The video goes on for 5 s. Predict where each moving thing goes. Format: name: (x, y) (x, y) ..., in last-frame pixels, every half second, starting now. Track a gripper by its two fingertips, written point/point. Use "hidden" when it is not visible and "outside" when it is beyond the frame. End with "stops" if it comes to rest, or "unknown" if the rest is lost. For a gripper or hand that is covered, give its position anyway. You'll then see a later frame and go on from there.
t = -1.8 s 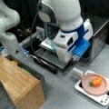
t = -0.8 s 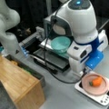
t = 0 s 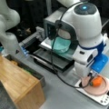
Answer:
gripper: (91, 75)/(101, 63) (91, 74)/(101, 63) (91, 74)/(101, 63) (90, 74)/(101, 63) (87, 72)/(106, 68) (89, 70)/(107, 73) (93, 71)/outside (97, 70)/outside (100, 68)/outside (97, 75)/outside (92, 80)/(106, 89)

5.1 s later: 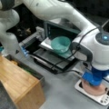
orange toy carrot: (96, 82) (97, 83) (97, 84) (97, 83) (98, 80) (98, 69) (96, 63) (92, 61) (86, 59) (79, 52) (71, 46)
gripper: (92, 80)/(106, 89) (92, 80)/(105, 89) (93, 81)/(104, 88) (95, 82)/(101, 86) (95, 79)/(102, 83) (95, 67)/(103, 71) (94, 61)/(101, 65) (90, 59)/(97, 63) (84, 58)/(91, 62) (76, 50)/(82, 54) (68, 44)/(74, 48)

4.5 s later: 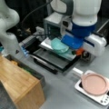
orange toy carrot: (79, 52) (71, 46) (67, 42) (63, 38) (61, 37) (59, 38) (58, 40) (59, 43) (59, 46) (57, 47) (57, 47)
gripper: (76, 50)/(82, 54) (68, 44)/(74, 48) (63, 41)/(69, 44) (61, 37)/(66, 41) (60, 37)/(65, 39) (57, 38)/(62, 41) (56, 38)/(61, 40) (56, 38)/(60, 40) (54, 37)/(61, 40) (53, 37)/(62, 42) (53, 37)/(63, 41)

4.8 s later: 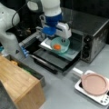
gripper: (53, 37)/(62, 41) (49, 37)/(62, 38) (40, 37)/(55, 34) (39, 38)/(55, 34) (39, 38)/(55, 34) (39, 38)/(55, 34) (39, 38)/(55, 34) (39, 38)/(55, 34) (39, 39)/(54, 35) (44, 48)/(54, 39) (50, 48)/(58, 37)

